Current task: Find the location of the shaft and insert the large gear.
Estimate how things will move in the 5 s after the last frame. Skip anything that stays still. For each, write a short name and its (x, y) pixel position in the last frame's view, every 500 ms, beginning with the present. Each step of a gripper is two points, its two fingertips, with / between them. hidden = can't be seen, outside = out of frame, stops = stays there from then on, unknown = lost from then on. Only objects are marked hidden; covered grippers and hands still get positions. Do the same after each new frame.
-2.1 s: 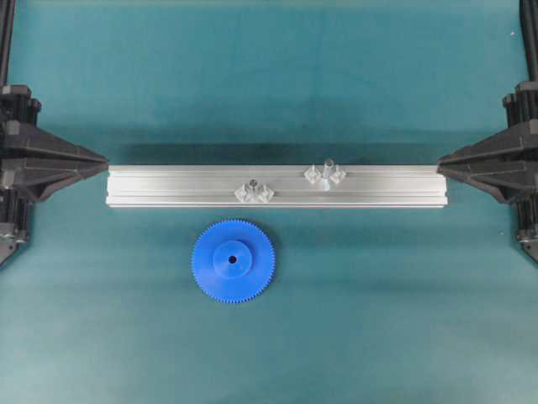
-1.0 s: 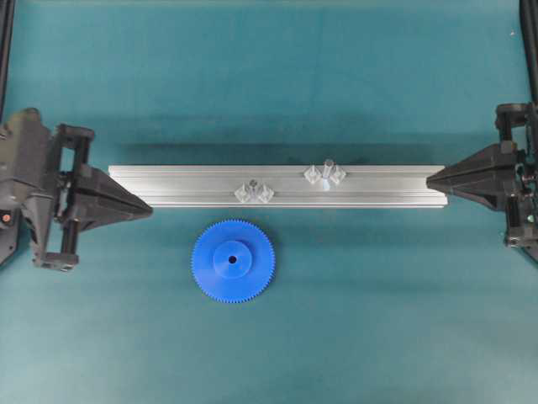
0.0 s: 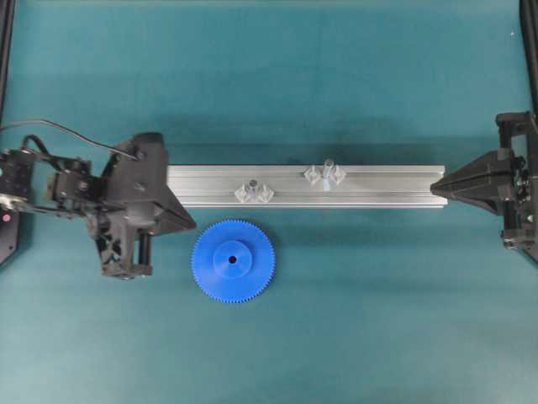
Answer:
left gripper: (197, 224)/(196, 228) (209, 229)/(208, 234) (221, 235)/(220, 240) (230, 239)/(230, 246) (231, 240)/(230, 252) (232, 240)/(230, 258) (233, 236)/(229, 269) (234, 229)/(229, 281) (234, 230)/(229, 284) stops

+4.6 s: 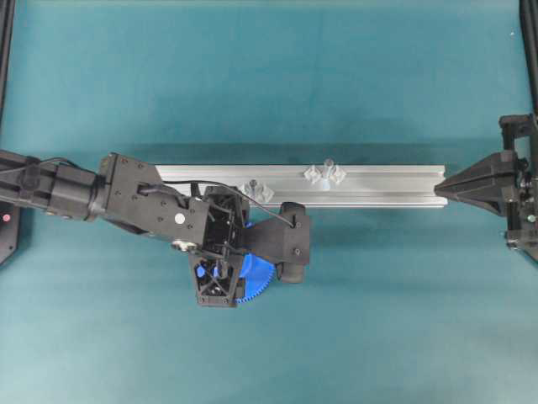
large blue gear: (233, 261) (233, 261) (233, 261) (233, 261) (233, 261) (233, 261) (233, 261) (231, 259) (241, 257) (261, 241) (281, 221)
left gripper: (235, 231)/(230, 285) (235, 233)/(230, 286) (235, 233)/(230, 287) (235, 233)/(230, 287) (234, 237)/(231, 283) (234, 241)/(231, 279) (234, 242)/(231, 279) (232, 240)/(229, 277) (243, 237)/(240, 276) (262, 221)/(259, 261) (283, 200)/(279, 241)

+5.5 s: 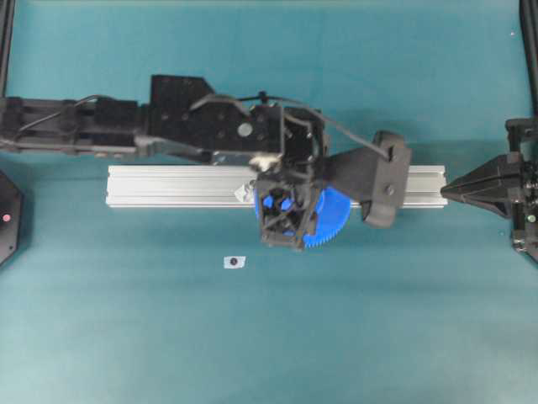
large blue gear: (303, 200) (319, 183) (331, 172) (334, 164) (332, 157) stops
left gripper: (304, 179)/(300, 221) (320, 161)/(316, 203) (332, 151)/(329, 192) (334, 143)/(332, 184) (333, 136)/(331, 177) stops

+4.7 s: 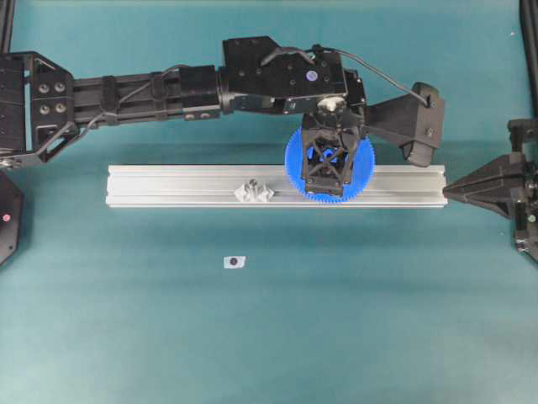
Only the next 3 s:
large blue gear: (330, 160) (330, 160) (328, 164) (327, 168) stops

